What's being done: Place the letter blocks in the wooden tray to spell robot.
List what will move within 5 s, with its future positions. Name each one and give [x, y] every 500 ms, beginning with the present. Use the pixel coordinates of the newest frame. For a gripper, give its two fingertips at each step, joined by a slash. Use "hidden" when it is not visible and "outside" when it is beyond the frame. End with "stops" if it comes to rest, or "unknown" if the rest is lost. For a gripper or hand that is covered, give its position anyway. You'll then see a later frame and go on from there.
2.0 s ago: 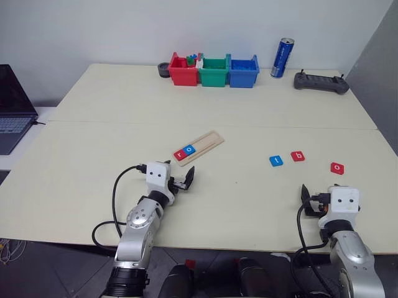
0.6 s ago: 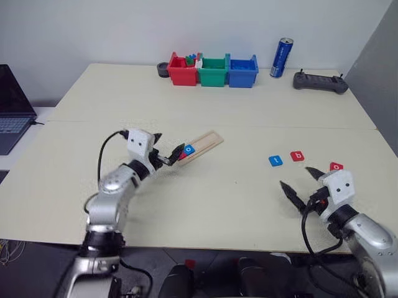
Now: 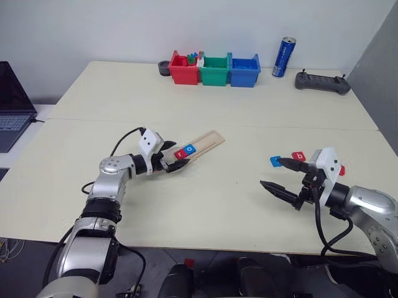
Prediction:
wooden tray: [198, 148] [198, 149] [198, 149] [198, 149] [198, 149] [196, 149] [196, 149] [225, 176] [230, 185] [232, 195] [234, 195]
red letter r block: [180, 155] [180, 154] [180, 154] [180, 154] [180, 154] [177, 155] [177, 155] [200, 174] [205, 181] [207, 190] [208, 191]
blue letter o block: [189, 150] [189, 150] [189, 150] [189, 150] [189, 150] [187, 150] [187, 150] [212, 174] [217, 182] [220, 191] [221, 191]
left gripper: [177, 143]/[190, 160] [180, 146]/[193, 163] [179, 143]/[192, 159] [178, 143]/[191, 159] [180, 146]/[192, 163] [179, 147]/[190, 163] [179, 148]/[190, 162] [206, 166]/[208, 188] [212, 172]/[212, 196] [215, 181]/[213, 205] [216, 182]/[215, 205]
right gripper: [260, 181]/[277, 160] [259, 183]/[276, 163] [259, 181]/[276, 162] [259, 179]/[277, 160] [259, 179]/[277, 160] [260, 180]/[278, 161] [262, 181]/[280, 161] [273, 207]/[285, 179] [273, 202]/[284, 174] [272, 194]/[282, 166] [271, 198]/[281, 171]

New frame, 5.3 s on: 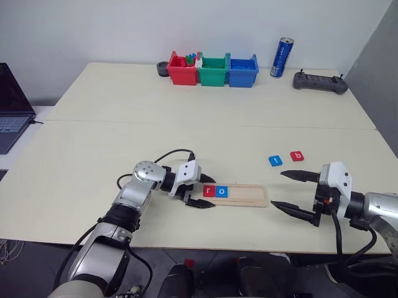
red letter b block: [297, 156] [297, 156] [297, 156] [297, 156] [297, 156] [296, 156] [295, 155] [297, 163] [303, 197] [297, 196] [297, 196]
left gripper: [216, 182]/[216, 206] [216, 182]/[216, 206] [216, 181]/[215, 206] [213, 169]/[212, 196] [221, 161]/[224, 188] [229, 162]/[233, 190] [229, 163]/[233, 191] [229, 161]/[233, 190] [229, 162]/[233, 190] [229, 162]/[233, 191] [233, 163]/[236, 191]
right gripper: [271, 201]/[280, 173] [267, 208]/[274, 176] [264, 206]/[271, 174] [271, 186]/[286, 161] [283, 163]/[309, 154] [286, 156]/[314, 153] [281, 153]/[308, 151] [289, 161]/[305, 160] [295, 196]/[311, 196] [282, 192]/[310, 192] [291, 204]/[303, 184]

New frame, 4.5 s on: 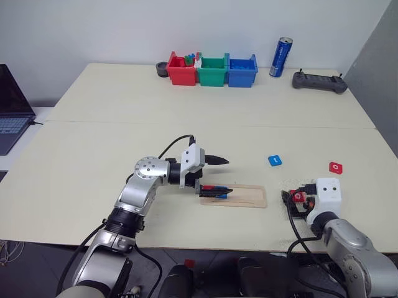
red letter b block: [297, 196] [297, 196] [297, 196] [297, 196] [295, 194] [268, 188] [241, 183] [237, 188] [237, 190] [236, 193] [235, 194]
left gripper: [229, 162]/[233, 191] [233, 163]/[236, 191] [231, 167]/[232, 196] [228, 166]/[229, 195] [226, 165]/[228, 193] [216, 170]/[218, 199] [206, 176]/[208, 206] [209, 173]/[211, 203] [208, 175]/[210, 205] [208, 174]/[210, 204] [209, 171]/[211, 201]
right gripper: [282, 192]/[310, 192] [291, 204]/[303, 184] [293, 209]/[294, 181] [294, 208]/[295, 183] [291, 201]/[292, 188] [264, 195]/[266, 182] [238, 189]/[240, 176] [234, 194]/[236, 181] [234, 196]/[236, 183] [232, 203]/[234, 183] [232, 200]/[235, 178]

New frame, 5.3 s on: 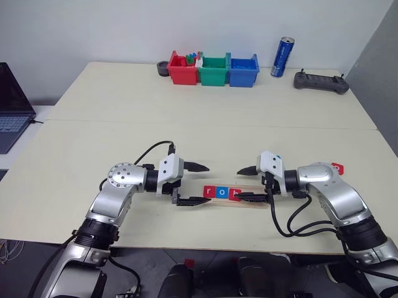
red letter o block: [336, 168] [336, 168] [336, 168] [336, 168] [336, 168] [336, 168] [336, 168] [336, 168] [313, 181] [292, 192] [290, 192]
left gripper: [210, 169]/[211, 199] [209, 172]/[211, 201] [210, 174]/[211, 204] [212, 176]/[213, 207] [223, 175]/[224, 206] [234, 167]/[235, 199] [239, 159]/[243, 190] stops
right gripper: [233, 195]/[236, 173] [232, 199]/[233, 197] [230, 201]/[231, 199] [231, 197]/[233, 194] [296, 180]/[319, 178] [326, 168]/[354, 169] [323, 166]/[350, 167] [324, 164]/[345, 168] [303, 179]/[321, 180] [282, 191]/[302, 190] [278, 194]/[299, 183]

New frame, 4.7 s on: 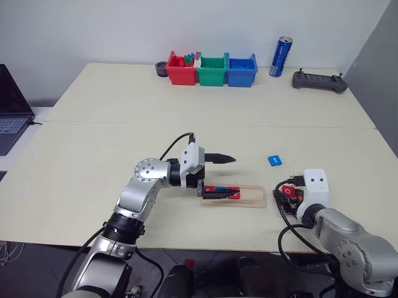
red letter o block: [289, 192] [291, 193] [292, 193] [292, 193] [283, 185] [267, 185] [256, 191] [253, 195] stops
left gripper: [236, 160]/[240, 191] [236, 161]/[240, 192] [238, 161]/[240, 193] [236, 161]/[239, 192] [235, 161]/[239, 192] [229, 169]/[231, 200] [225, 173]/[226, 204] [223, 172]/[224, 203] [223, 176]/[223, 208] [223, 179]/[222, 212] [224, 177]/[224, 209]
right gripper: [274, 191]/[301, 188] [281, 196]/[298, 180] [285, 205]/[294, 181] [284, 206]/[289, 183] [278, 194]/[283, 178] [264, 192]/[267, 179] [253, 198]/[255, 184] [251, 203]/[252, 187] [250, 203]/[252, 182] [250, 203]/[251, 177] [263, 188]/[264, 176]

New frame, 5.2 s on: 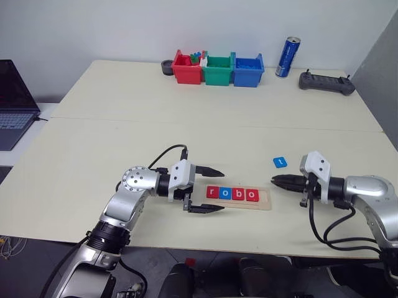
red letter o block: [252, 195] [252, 195] [250, 195] [248, 194] [246, 194] [246, 194] [243, 194] stops
blue letter t block: [279, 162] [279, 162] [279, 162] [279, 162] [279, 162] [279, 162] [277, 161] [279, 160] [299, 173] [293, 189] [294, 190]
left gripper: [225, 176]/[225, 207] [226, 173]/[226, 204] [226, 174]/[226, 206] [225, 175]/[226, 207] [226, 174]/[227, 206] [226, 168]/[228, 200] [227, 170]/[228, 201] [227, 170]/[228, 201] [227, 169]/[228, 201] [231, 169]/[231, 201] [233, 169]/[233, 201]
right gripper: [271, 181]/[272, 178] [261, 191]/[262, 188] [261, 191]/[262, 189] [260, 192]/[261, 189] [265, 182]/[271, 174] [274, 156]/[300, 153] [267, 162]/[292, 156] [272, 163]/[287, 158] [292, 176]/[307, 172] [285, 191]/[301, 189] [284, 167]/[309, 161]

